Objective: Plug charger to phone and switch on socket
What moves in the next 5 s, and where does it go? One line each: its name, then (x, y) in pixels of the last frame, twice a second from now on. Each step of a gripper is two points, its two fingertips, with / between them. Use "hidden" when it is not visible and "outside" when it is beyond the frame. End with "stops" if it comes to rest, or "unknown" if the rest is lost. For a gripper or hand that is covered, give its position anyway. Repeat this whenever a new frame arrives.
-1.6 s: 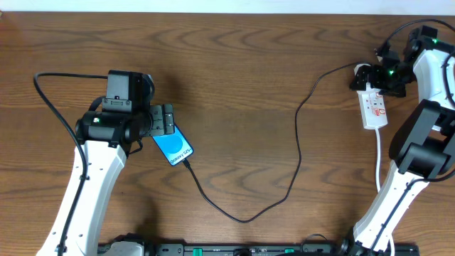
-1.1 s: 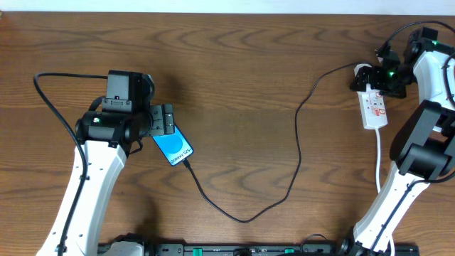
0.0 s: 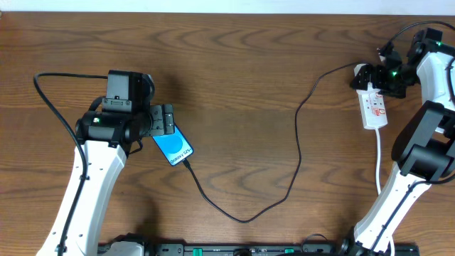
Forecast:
robot's left gripper: (136, 118)/(170, 117) (136, 118)/(170, 117) (136, 118)/(170, 117) (136, 118)/(170, 117) (136, 118)/(170, 117) (136, 118)/(170, 117) (136, 118)/(170, 117) (136, 118)/(170, 117) (136, 118)/(170, 117) (131, 121)/(166, 120) (124, 125)/(161, 125)
robot's right gripper: (352, 83)/(378, 90) (352, 84)/(378, 90) (352, 84)/(377, 91) (352, 85)/(378, 92) (359, 92)/(385, 101) (401, 71)/(439, 81) (411, 70)/(453, 81) stops

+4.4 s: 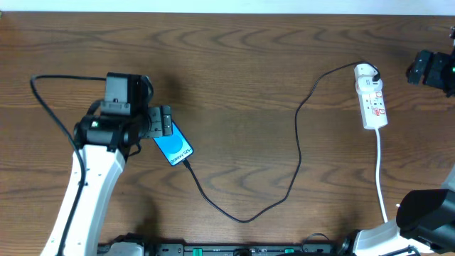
robot's left gripper: (132, 120)/(167, 119) (126, 125)/(162, 124) (111, 123)/(149, 122) (98, 133)/(137, 130) (107, 140)/(143, 137) (111, 148)/(145, 143) (111, 147)/(145, 144) (114, 145)/(150, 145) stops

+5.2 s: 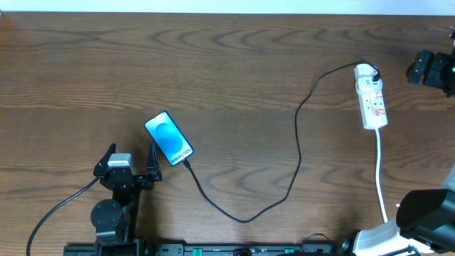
robot's right gripper: (411, 70)/(454, 82) (415, 71)/outside (395, 38)/(434, 45) (348, 53)/(388, 49) (330, 100)/(369, 92) (323, 135)/(361, 128) (324, 147)/(362, 142) (334, 145)/(375, 145) stops

